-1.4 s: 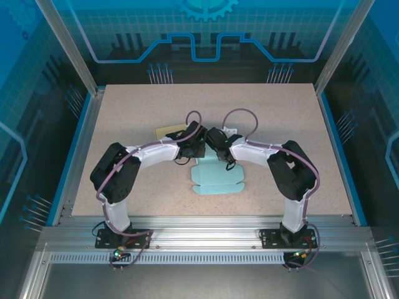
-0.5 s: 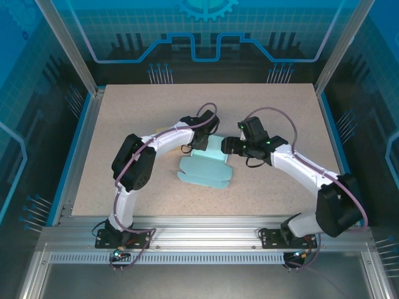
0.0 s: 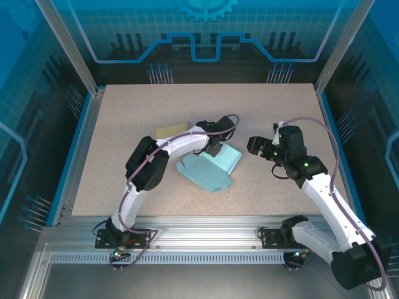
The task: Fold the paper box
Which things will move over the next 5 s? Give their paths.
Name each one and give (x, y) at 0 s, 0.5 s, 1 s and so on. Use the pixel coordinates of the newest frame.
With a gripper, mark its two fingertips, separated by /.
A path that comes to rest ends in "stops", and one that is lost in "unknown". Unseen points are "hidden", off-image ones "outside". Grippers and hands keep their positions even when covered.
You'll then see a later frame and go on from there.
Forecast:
light blue paper box: (211, 164) (214, 161) (216, 158) (218, 156) (218, 155) (218, 155) (216, 151) (215, 147) (216, 144) stops
robot's left gripper: (206, 146)/(207, 147) (218, 141)/(218, 142) (221, 143)/(221, 147) (226, 129)/(225, 148) (222, 102)/(232, 122) (181, 134)/(200, 137) (204, 137)/(208, 138) (214, 128)/(215, 129) (223, 119)/(223, 134) (190, 109)/(200, 121) (183, 126)/(194, 131)
robot's right gripper: (251, 142)/(269, 147) (256, 146)/(274, 152) (258, 146)/(276, 153) (258, 146)/(276, 152) (257, 147)/(273, 153) (255, 150)/(271, 155) (254, 150)/(270, 155) (252, 149)/(264, 152) (243, 144)/(257, 143) (244, 140)/(257, 138) (239, 131)/(250, 130)

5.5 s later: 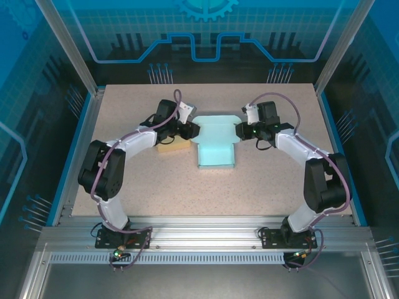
light blue paper box: (216, 141) (218, 141) (217, 138) (217, 133) (216, 138) (216, 150) (215, 153) (215, 151) (217, 152) (218, 153) (214, 153)
robot's left gripper: (194, 127)/(199, 130) (200, 129)/(203, 130) (200, 125)/(203, 125) (202, 119)/(204, 119) (201, 128)/(204, 128) (197, 145)/(205, 145) (187, 154)/(203, 156) (167, 152)/(190, 154) (177, 129)/(201, 134) (186, 138)/(206, 145) (190, 151)/(201, 153)
robot's right gripper: (237, 130)/(239, 129) (235, 130)/(235, 130) (235, 127)/(235, 127) (235, 121)/(235, 121) (234, 129)/(234, 129) (232, 143)/(232, 143) (233, 150)/(234, 150) (227, 157)/(245, 154) (242, 130)/(266, 131) (227, 149)/(246, 146) (225, 155)/(242, 154)

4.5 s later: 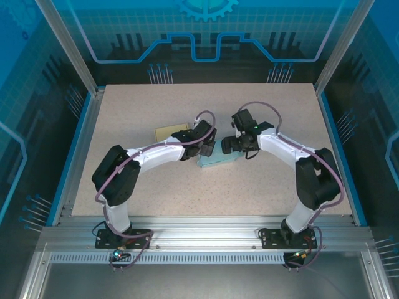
light blue paper box: (218, 153) (214, 153) (210, 154) (209, 154) (209, 153) (213, 156) (218, 159) (218, 156) (215, 154) (215, 160) (215, 164)
robot's left gripper: (186, 138)/(206, 145) (190, 151)/(201, 153) (191, 150)/(193, 150) (191, 149)/(191, 149) (186, 151)/(191, 150) (196, 153)/(208, 171) (203, 156)/(209, 177) (205, 158)/(207, 165) (204, 154)/(205, 162) (206, 164)/(206, 171) (205, 158)/(206, 171)
robot's right gripper: (227, 148)/(246, 146) (225, 155)/(242, 154) (224, 154)/(239, 156) (218, 155)/(229, 159) (215, 151)/(220, 155) (225, 153)/(229, 158) (225, 157)/(229, 164) (227, 153)/(231, 160) (247, 140)/(255, 150) (253, 149)/(267, 150) (247, 152)/(262, 150)

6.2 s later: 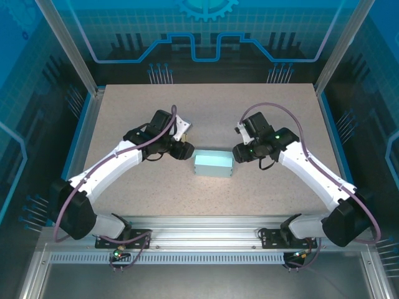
light blue paper box: (214, 163) (213, 163) (213, 163) (213, 163) (212, 162) (210, 164) (209, 166) (208, 168) stops
robot's left gripper: (180, 144)/(191, 150) (186, 150)/(194, 154) (192, 151)/(194, 152) (195, 152)/(195, 152) (194, 154)/(194, 154) (192, 156)/(192, 156) (191, 161)/(192, 161) (179, 158)/(192, 159) (180, 167)/(193, 166) (180, 167)/(193, 166) (184, 167)/(195, 166)
robot's right gripper: (238, 155)/(247, 151) (237, 157)/(245, 154) (235, 157)/(238, 156) (234, 155)/(234, 155) (231, 154)/(231, 154) (230, 157)/(230, 157) (230, 163)/(230, 163) (230, 166)/(230, 166) (225, 166)/(225, 166) (222, 169)/(230, 166) (219, 162)/(233, 160)

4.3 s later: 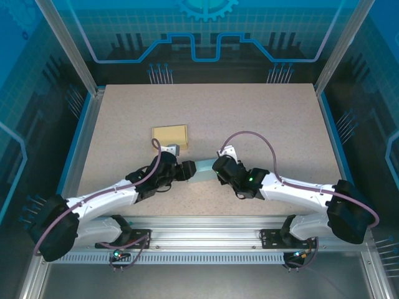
light blue paper box: (206, 170) (206, 169) (207, 169) (208, 171) (208, 169) (210, 164) (215, 154) (216, 146) (217, 143) stops
robot's left gripper: (181, 167)/(193, 166) (182, 167)/(195, 166) (187, 166)/(194, 166) (187, 170)/(194, 170) (181, 181)/(190, 184) (189, 181)/(198, 183) (199, 156)/(203, 156) (196, 148)/(207, 148) (145, 140)/(168, 141) (116, 157)/(140, 156) (126, 148)/(148, 149)
robot's right gripper: (224, 166)/(227, 165) (217, 164)/(230, 161) (221, 163)/(229, 163) (223, 169)/(230, 168) (228, 183)/(237, 182) (224, 171)/(235, 171) (226, 153)/(234, 154) (224, 146)/(238, 146) (258, 140)/(283, 141) (271, 149)/(294, 151) (266, 144)/(289, 144)

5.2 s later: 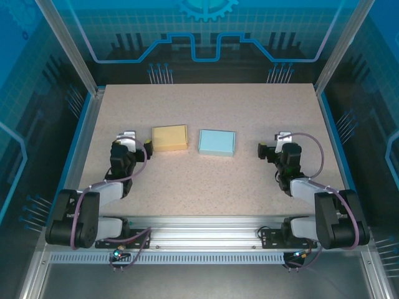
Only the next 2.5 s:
robot's left gripper: (125, 140)/(147, 141) (122, 142)/(144, 140) (120, 145)/(142, 144) (128, 145)/(149, 145) (124, 136)/(146, 137) (133, 140)/(153, 141)
robot's right gripper: (264, 143)/(285, 143) (257, 144)/(278, 141) (257, 140)/(277, 136) stops

